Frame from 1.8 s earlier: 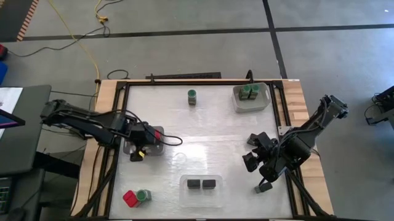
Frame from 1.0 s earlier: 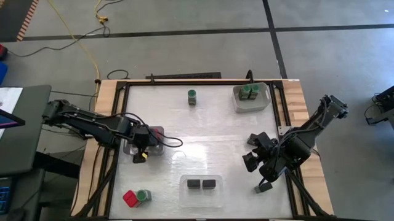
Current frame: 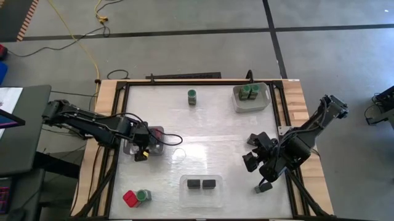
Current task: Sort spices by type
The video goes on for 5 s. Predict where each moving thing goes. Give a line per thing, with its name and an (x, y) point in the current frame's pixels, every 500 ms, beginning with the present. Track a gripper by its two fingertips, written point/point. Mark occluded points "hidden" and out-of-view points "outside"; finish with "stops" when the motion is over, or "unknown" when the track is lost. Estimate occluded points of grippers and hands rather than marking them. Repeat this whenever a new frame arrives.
robot's left gripper: (151, 140)/(150, 152) (154, 143)/(154, 156) (147, 146)/(153, 156) (139, 157)/(148, 165) (143, 168)/(152, 178) (145, 167)/(153, 178) (148, 166)/(154, 179) (149, 163)/(157, 178) (143, 168)/(157, 175) (138, 171)/(153, 175) (137, 168)/(153, 171)
robot's right gripper: (243, 156)/(252, 150) (243, 155)/(252, 149) (245, 155)/(253, 147) (245, 156)/(253, 147) (245, 156)/(253, 146) (242, 158)/(250, 149) (239, 153)/(248, 145) (235, 157)/(244, 149) (234, 162)/(243, 153) (235, 158)/(241, 148) (228, 158)/(231, 145)

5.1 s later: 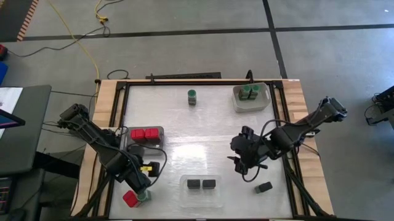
robot's left gripper: (136, 169)/(153, 170) (131, 178)/(149, 175) (141, 190)/(159, 185) (155, 177)/(171, 176) (160, 156)/(173, 166) (174, 147)/(171, 164) (179, 147)/(176, 164) (183, 148)/(183, 165) (182, 148)/(184, 165) (182, 152)/(181, 170) (157, 161)/(148, 178)
robot's right gripper: (227, 157)/(230, 144) (243, 141)/(242, 128) (249, 137)/(246, 125) (249, 137)/(246, 125) (245, 135)/(246, 125) (243, 134)/(247, 126) (247, 139)/(248, 128) stops

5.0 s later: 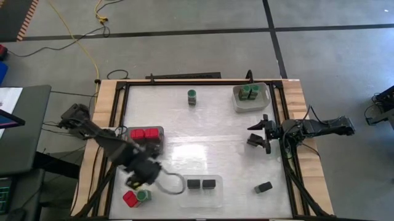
red-lidded spice container: (132, 199) (132, 199) (132, 199) (132, 199) (132, 199) (132, 199) hidden hidden (142, 144) (145, 145) (149, 146)
robot's left gripper: (157, 161)/(148, 178) (122, 181)/(112, 200) (126, 192)/(114, 209) (131, 192)/(119, 207) (136, 191)/(125, 206) (135, 193)/(127, 204) (130, 191)/(124, 200) (125, 172)/(121, 182) (138, 142)/(138, 151) (139, 141)/(139, 150) (143, 141)/(143, 150)

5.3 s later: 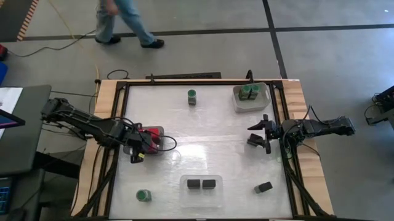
robot's left gripper: (146, 142)/(146, 151) (146, 142)/(146, 150) (146, 142)/(147, 151) (147, 142)/(148, 151) (149, 141)/(150, 150) (149, 141)/(150, 150) (149, 140)/(150, 151) (150, 140)/(151, 151) (147, 137)/(148, 149) (166, 129)/(164, 142) (186, 115)/(187, 128)

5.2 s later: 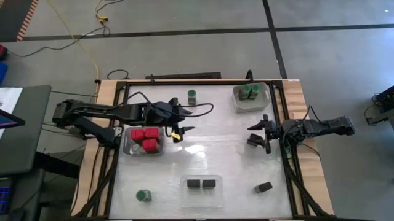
robot's left gripper: (193, 113)/(194, 126) (200, 112)/(204, 124) (201, 113)/(204, 124) (201, 116)/(204, 127) (201, 118)/(204, 129) (200, 118)/(204, 130) (199, 122)/(202, 133) (184, 122)/(186, 133) (166, 117)/(167, 128) (164, 120)/(165, 131) (164, 121)/(165, 131)
robot's right gripper: (248, 140)/(247, 129) (248, 140)/(247, 128) (246, 128)/(249, 117) (247, 118)/(252, 109) (247, 119)/(252, 110) (247, 119)/(252, 109) (247, 119)/(252, 109) (247, 116)/(250, 108) (241, 121)/(246, 111) (248, 141)/(252, 130) (255, 144)/(258, 133)

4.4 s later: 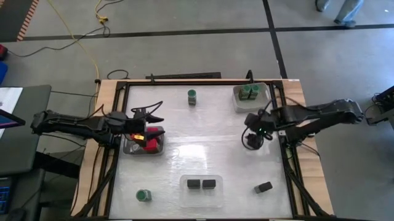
robot's left gripper: (164, 119)/(165, 130) (164, 121)/(165, 132) (164, 121)/(165, 131) (164, 121)/(165, 131) (163, 122)/(164, 133) (162, 121)/(163, 133) (150, 118)/(149, 131) (155, 124)/(154, 136) stops
robot's right gripper: (245, 138)/(249, 127) (256, 144)/(259, 133) (252, 143)/(256, 135) (249, 145)/(251, 140) (218, 161)/(220, 156) (200, 177)/(202, 171) (202, 184)/(204, 178) (201, 188)/(203, 182) (206, 200)/(207, 193) (211, 198)/(212, 191) (212, 199)/(213, 193)

